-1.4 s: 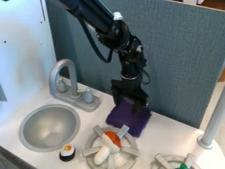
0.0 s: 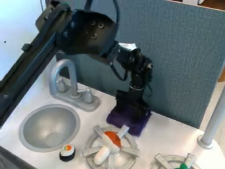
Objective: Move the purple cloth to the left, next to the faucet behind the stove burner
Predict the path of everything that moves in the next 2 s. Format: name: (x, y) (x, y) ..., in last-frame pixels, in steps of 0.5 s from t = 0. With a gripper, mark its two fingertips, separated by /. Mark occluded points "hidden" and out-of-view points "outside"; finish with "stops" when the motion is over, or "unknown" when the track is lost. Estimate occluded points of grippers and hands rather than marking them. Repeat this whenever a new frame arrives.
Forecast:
purple cloth: (129, 118) (121, 115) (113, 112) (111, 111) (111, 111)
black robot gripper: (120, 112)/(136, 121) (111, 110)/(127, 119) (102, 107)/(119, 117) (95, 100)/(112, 108) (85, 105)/(102, 112)

